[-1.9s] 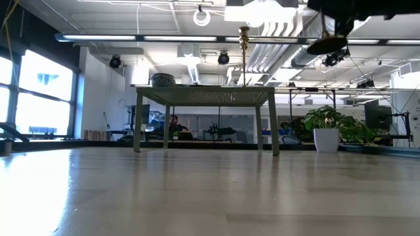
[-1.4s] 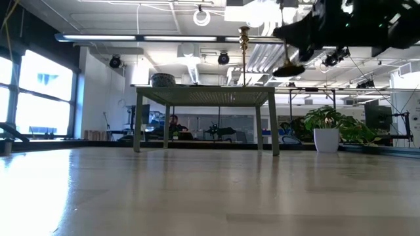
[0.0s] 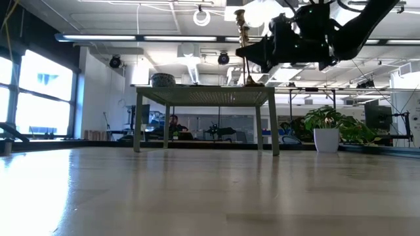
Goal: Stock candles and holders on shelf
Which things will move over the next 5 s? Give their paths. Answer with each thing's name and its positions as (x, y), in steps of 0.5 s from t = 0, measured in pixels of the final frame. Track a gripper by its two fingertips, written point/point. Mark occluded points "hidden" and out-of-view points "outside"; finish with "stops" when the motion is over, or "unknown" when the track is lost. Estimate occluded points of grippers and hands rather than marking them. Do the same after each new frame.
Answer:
robot's left gripper: outside outside outside outside outside outside outside outside outside (53, 50)/outside outside
robot's right gripper: (236, 49)/(236, 50) (234, 53)/(234, 53) (234, 53)/(234, 57) (236, 50)/(235, 61) (237, 40)/(234, 53) (248, 42)/(248, 52) (281, 24)/(280, 35) outside/(323, 6) outside/(330, 3) outside/(330, 3) outside/(330, 6)

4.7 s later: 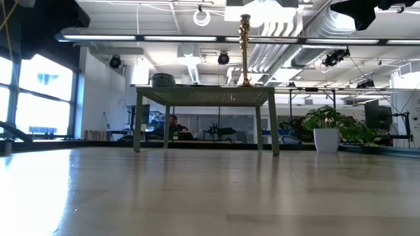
small grey candle: hidden hidden hidden hidden hidden hidden hidden (60, 68) (138, 34) (177, 21) (184, 52)
robot's left gripper: (25, 58)/outside outside outside outside outside outside outside (3, 125)/outside (153, 45)/(156, 30) (176, 35)/(187, 25) (185, 61)/(195, 52)

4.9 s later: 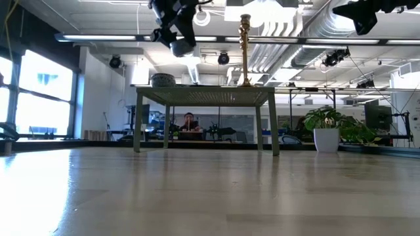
small grey candle: (182, 47) (189, 72) (187, 76) (184, 80) (181, 82) (176, 84) stops
robot's left gripper: (183, 56)/(194, 47) (190, 80)/(200, 73) (189, 85)/(200, 78) (184, 89)/(194, 82) (183, 89)/(192, 85) (178, 90)/(188, 87) (176, 92)/(186, 87) (172, 92)/(182, 89) (168, 92)/(182, 89) (165, 84)/(179, 81) (161, 55)/(173, 48)

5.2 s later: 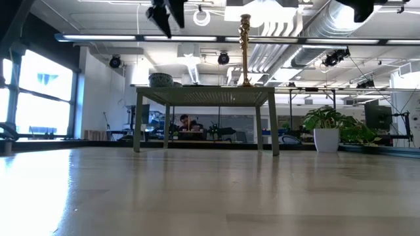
robot's left gripper: (170, 40)/(182, 30) outside outside outside outside outside outside outside outside outside (89, 1)/(89, 1)

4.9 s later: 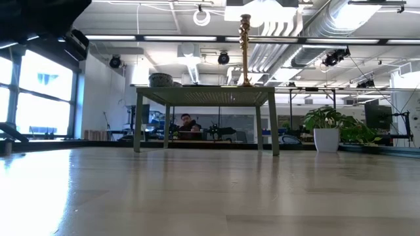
robot's left gripper: outside (87, 4)/(87, 4) outside outside outside outside (95, 1)/(95, 1) (97, 15)/(97, 15) (98, 39)/(98, 39) (97, 48)/(97, 48) (97, 49)/(96, 49)
robot's right gripper: outside outside outside outside outside outside outside outside (323, 38)/(323, 38) (325, 60)/(325, 60) (326, 80)/(326, 80)

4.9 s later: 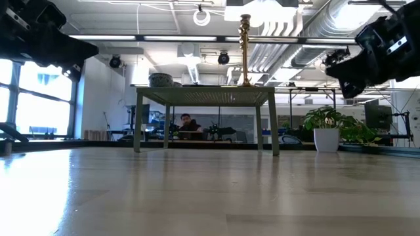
robot's right gripper: (327, 73)/(327, 73) (332, 66)/(332, 66) (323, 67)/(323, 67) (325, 62)/(325, 62) (326, 62)/(326, 62) (331, 48)/(331, 48) stops

